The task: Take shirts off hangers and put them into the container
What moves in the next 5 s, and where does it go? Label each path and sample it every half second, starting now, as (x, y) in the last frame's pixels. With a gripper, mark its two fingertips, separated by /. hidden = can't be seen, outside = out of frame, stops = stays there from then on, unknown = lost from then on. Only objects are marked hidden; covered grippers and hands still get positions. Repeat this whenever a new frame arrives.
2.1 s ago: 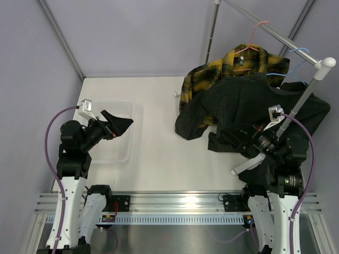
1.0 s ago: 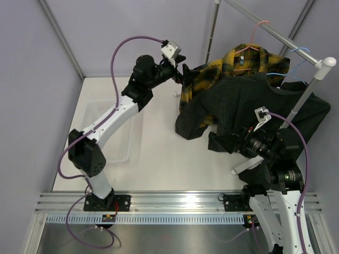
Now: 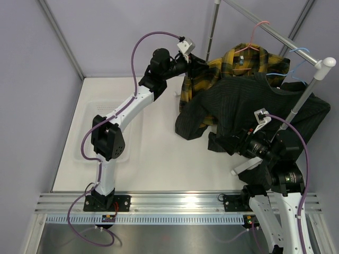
yellow plaid shirt: (228, 82) (229, 80) (230, 77) (219, 79) (208, 80) (201, 86) (196, 87) (196, 87) (181, 98) (163, 122) (163, 125)
pink hanger: (248, 55) (249, 51) (248, 47) (235, 49) (220, 51) (221, 49) (217, 54) (217, 50) (196, 62) (169, 95) (170, 102)
dark pinstriped shirt: (254, 117) (255, 117) (255, 117) (254, 118) (252, 119) (249, 122) (249, 122) (249, 123) (248, 126) (248, 130) (248, 130)
blue hanger: (288, 81) (288, 80) (288, 80) (284, 81) (280, 83) stops
metal clothes rack: (257, 74) (258, 73) (258, 73) (254, 74) (251, 76) stops
robot's left gripper: (205, 62)/(208, 66) (211, 67)/(211, 68) (211, 64)/(211, 65) (205, 59)/(205, 60) (186, 60)/(186, 61) (186, 47)/(186, 47) (180, 53)/(180, 54) (179, 50)/(179, 51) (154, 69)/(155, 69) (141, 99)/(141, 99) (138, 109)/(139, 109)
robot's right gripper: (216, 139)/(224, 135) (216, 139)/(225, 135) (216, 139)/(224, 135) (216, 139)/(224, 135) (213, 138)/(224, 134) (212, 139)/(224, 135) (212, 138)/(224, 135) (211, 138)/(223, 135) (210, 138)/(222, 135) (187, 105)/(197, 100) (173, 92)/(181, 90)

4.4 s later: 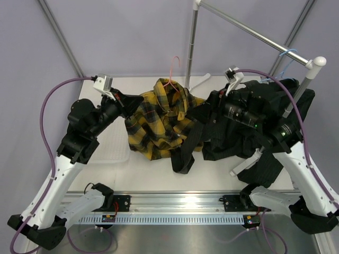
yellow plaid shirt: (163, 122) (163, 124) (163, 127) (163, 129) (166, 129) (168, 127) (167, 126) (164, 128) (163, 128) (170, 128) (173, 133)
pink hanger: (169, 95) (170, 101) (172, 107) (172, 110) (178, 106) (187, 103) (195, 102) (197, 105) (193, 110) (203, 107) (196, 114)
robot's left gripper: (142, 97)/(142, 97) (138, 108)/(139, 108) (139, 112)/(139, 113) (139, 114)/(140, 114) (132, 122)/(141, 127) (135, 134)/(135, 134) (105, 115)/(106, 115) (108, 118)/(108, 118) (116, 99)/(116, 99) (122, 112)/(122, 112) (146, 132)/(146, 132)
robot's right gripper: (189, 111)/(201, 104) (174, 93)/(182, 90) (171, 85)/(178, 83) (172, 86)/(172, 86) (179, 83)/(179, 83) (192, 75)/(192, 75) (214, 80)/(214, 80) (223, 85)/(223, 85) (217, 100)/(217, 100) (233, 89)/(233, 89) (214, 76)/(214, 76)

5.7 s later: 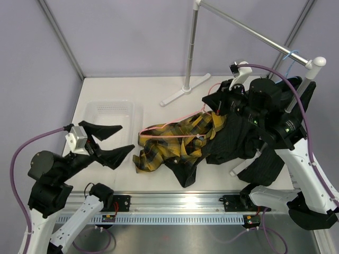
yellow plaid shirt: (177, 141) (178, 143) (179, 144) (179, 144) (179, 144) (176, 144) (173, 142) (178, 129) (175, 134) (173, 137) (173, 137)
pink hanger: (188, 123) (188, 134) (185, 136) (182, 133) (177, 130) (170, 122) (161, 111) (153, 97) (149, 99) (155, 96) (179, 81)
robot's left gripper: (123, 127)/(134, 144) (142, 137)/(145, 157) (147, 139)/(149, 154) (147, 136)/(150, 149) (146, 137)/(149, 148) (146, 142)/(146, 142) (136, 132)/(136, 132) (123, 125)/(123, 125) (107, 156)/(107, 156) (141, 106)/(141, 106) (173, 78)/(174, 78)
robot's right gripper: (205, 98)/(205, 98) (198, 110)/(198, 110) (191, 111)/(191, 111) (186, 107)/(186, 107) (178, 103)/(178, 103) (179, 103)/(179, 103) (191, 117)/(210, 106) (227, 139)/(244, 130) (223, 141)/(241, 133) (237, 141)/(237, 141) (228, 148)/(228, 148)

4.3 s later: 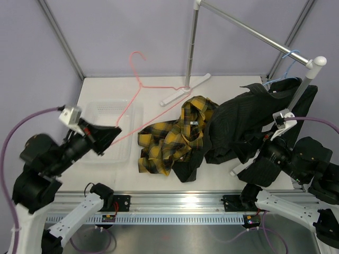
yellow plaid shirt: (173, 137) (173, 137) (173, 137) (173, 137) (173, 137) (173, 137) (170, 129) (164, 116) (161, 115) (161, 123) (161, 127)
pink hanger: (147, 101) (171, 86) (195, 71) (220, 55) (223, 55) (226, 55) stops
robot's left gripper: (121, 127)/(121, 127) (168, 85)/(168, 85) (190, 72)/(190, 72) (194, 72)/(197, 73) (148, 80)/(170, 86) (119, 119)/(140, 121) (117, 128)/(137, 131) (110, 137)/(129, 141) (122, 137)/(139, 142) (127, 126)/(143, 135) (150, 116)/(163, 130)
robot's right gripper: (229, 142)/(244, 135) (230, 147)/(230, 147) (228, 148)/(228, 148) (227, 148)/(227, 148) (178, 134)/(196, 127) (176, 121)/(191, 118) (186, 114)/(186, 114) (140, 70)/(140, 70) (123, 90)/(123, 90) (130, 98)/(130, 98) (132, 103)/(132, 103)

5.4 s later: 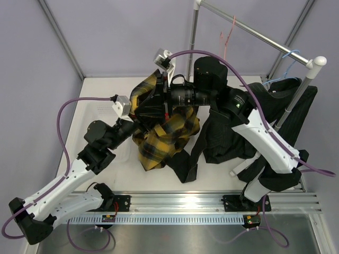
yellow plaid shirt: (163, 124) (147, 118) (119, 102) (95, 79) (81, 66) (67, 72) (63, 80) (63, 74) (73, 95) (78, 108) (79, 115)
robot's left gripper: (161, 104)/(165, 108) (137, 96)/(137, 96) (99, 50)/(99, 50) (59, 13)/(59, 13) outside outside (24, 3)/(24, 2) (22, 5)/(23, 5) (66, 65)/(66, 64) (54, 83)/(55, 83) (47, 96)/(48, 96)
robot's right gripper: (135, 111)/(135, 111) (147, 110)/(159, 94) (181, 142)/(194, 129) (181, 160)/(194, 151) (182, 167)/(195, 159) (182, 169)/(195, 160) (185, 170)/(197, 161) (186, 171)/(198, 161) (193, 173)/(203, 162) (199, 174)/(208, 164) (200, 175)/(210, 165)

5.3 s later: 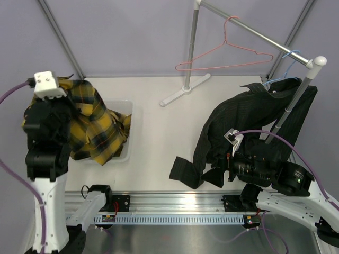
yellow plaid shirt: (79, 120) (95, 129) (105, 136) (105, 138) (104, 138) (101, 139) stops
dark pinstriped shirt: (251, 132) (251, 132) (251, 132) (251, 132) (251, 132) (251, 132) (251, 131) (251, 129) (247, 129) (238, 131) (230, 132)
blue hanger: (281, 85) (281, 85) (281, 85) (281, 85) (281, 85) (281, 85) (281, 84) (280, 84) (273, 88) (259, 95) (247, 102)
robot's left gripper: (70, 90)/(70, 90) (109, 105)/(109, 105) (112, 126)/(112, 126) (114, 134)/(115, 134) (99, 134)/(113, 123) (123, 104)/(140, 104) (198, 85)/(215, 98) (221, 89)/(232, 105) (238, 94)/(238, 94) (244, 76)/(244, 76) (216, 108)/(217, 108)
robot's right gripper: (201, 176)/(211, 166) (201, 175)/(211, 165) (205, 175)/(214, 164) (206, 174)/(215, 163) (209, 172)/(218, 162) (203, 171)/(213, 163) (204, 178)/(204, 178) (209, 180)/(209, 180) (212, 179)/(212, 179) (213, 179)/(213, 179) (210, 179)/(213, 178)

